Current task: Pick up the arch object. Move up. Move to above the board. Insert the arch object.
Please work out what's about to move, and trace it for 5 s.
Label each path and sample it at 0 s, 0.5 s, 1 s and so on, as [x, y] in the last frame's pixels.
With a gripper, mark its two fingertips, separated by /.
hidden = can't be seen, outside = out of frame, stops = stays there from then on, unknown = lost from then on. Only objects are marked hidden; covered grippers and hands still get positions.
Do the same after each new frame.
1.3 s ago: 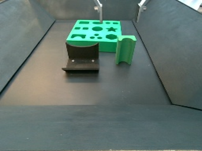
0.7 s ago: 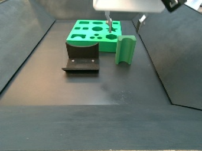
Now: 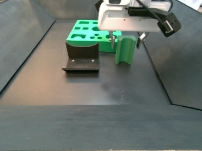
green arch block: [126, 50] [125, 49] [124, 48] [125, 44] [134, 31] [146, 15] [150, 4] hidden hidden hidden hidden
gripper: [114, 47]/[136, 47] [120, 48]/[130, 48] [118, 47]/[128, 47] [117, 42]/[127, 42] [125, 29]/[136, 29] [137, 12]/[150, 12] outside outside outside outside outside

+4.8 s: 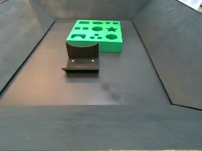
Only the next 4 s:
green arch block: hidden hidden [97, 0] [92, 3] [85, 13] [78, 22] [75, 23] [76, 24] [80, 26]
gripper: outside outside outside outside [79, 10]/[89, 11] [73, 18]/[82, 20] [71, 20]/[79, 22] [71, 21]/[80, 22] [75, 24]/[84, 24]

